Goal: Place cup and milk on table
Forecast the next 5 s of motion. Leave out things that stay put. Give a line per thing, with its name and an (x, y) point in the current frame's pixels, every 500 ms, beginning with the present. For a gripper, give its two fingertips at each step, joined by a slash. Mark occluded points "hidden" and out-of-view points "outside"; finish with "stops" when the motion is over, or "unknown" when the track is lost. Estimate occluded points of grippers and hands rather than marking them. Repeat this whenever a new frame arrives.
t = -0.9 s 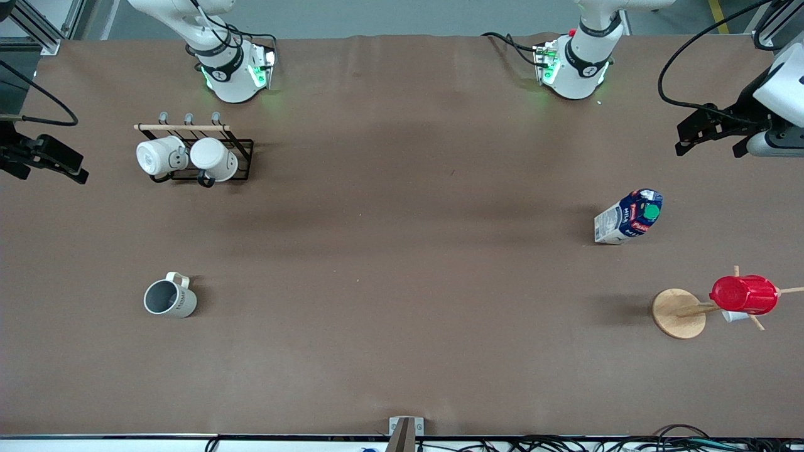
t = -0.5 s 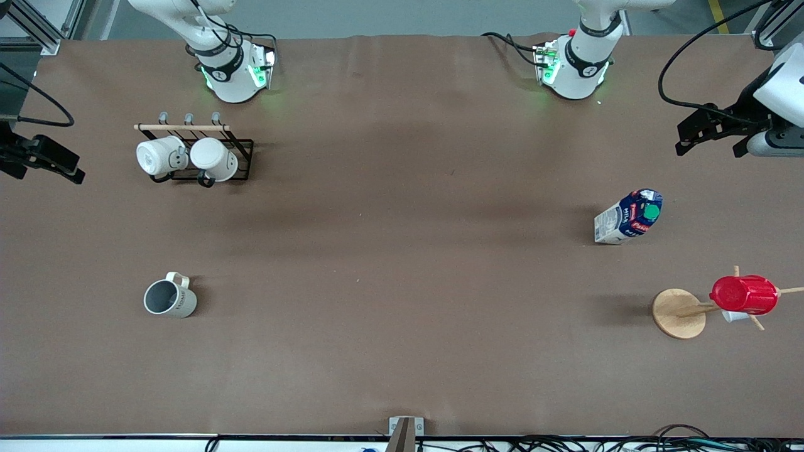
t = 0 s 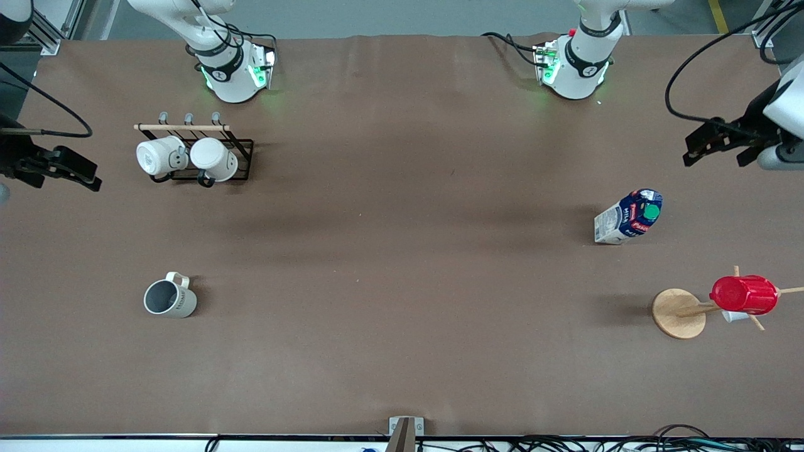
grey mug: (170, 296) (170, 296) (170, 297) (170, 298) (164, 304) (162, 305) (164, 304) (171, 302) (211, 291) (296, 263) (356, 237)
blue and white milk carton: (627, 217) (627, 217) (627, 217) (627, 217) (627, 217) (625, 219) (616, 222) (559, 219) (499, 222) (446, 226) (420, 223)
robot's left gripper: (687, 163)/(736, 163) (655, 212)/(700, 211) (649, 214)/(688, 217) (638, 212)/(673, 216) (633, 212)/(666, 216) (638, 216)/(656, 218) (647, 218)/(661, 220) (591, 213)/(606, 218) (508, 207)/(523, 211) (441, 213)/(456, 215) (419, 213)/(433, 216)
robot's right gripper: (45, 184)/(98, 187) (100, 247)/(146, 247) (122, 272)/(161, 269) (138, 284)/(173, 281) (148, 289)/(172, 287) (132, 287)/(164, 284) (124, 306)/(156, 302) (142, 306)/(162, 304) (181, 298)/(182, 298) (286, 262)/(288, 263) (345, 230)/(346, 230)

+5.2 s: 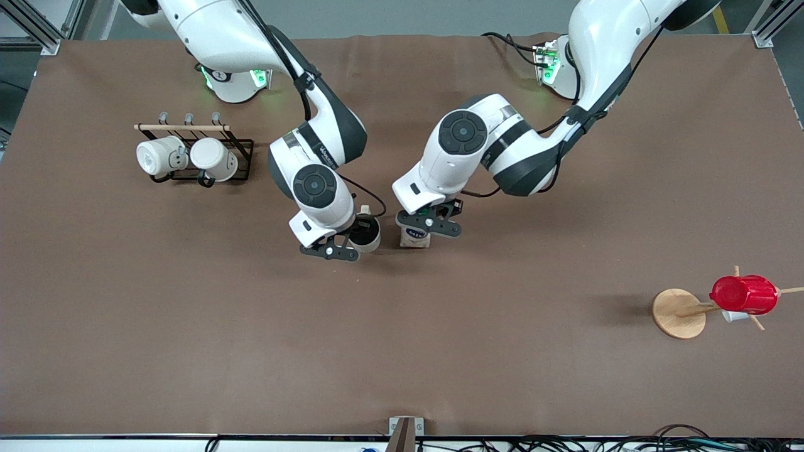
robot's left gripper: (415, 212)/(430, 216) (413, 212)/(428, 215) (412, 211)/(426, 215) (408, 212)/(423, 216) (406, 210)/(420, 214) (407, 213)/(421, 217) (403, 214)/(424, 220) (403, 215)/(442, 224) (485, 212)/(532, 221) (614, 187)/(666, 191) (678, 152)/(732, 153)
robot's right gripper: (348, 229)/(350, 229) (349, 228)/(360, 229) (304, 227)/(341, 234) (174, 200)/(220, 212) (73, 179)/(125, 187) (34, 184)/(84, 192) (24, 183)/(75, 189) stops

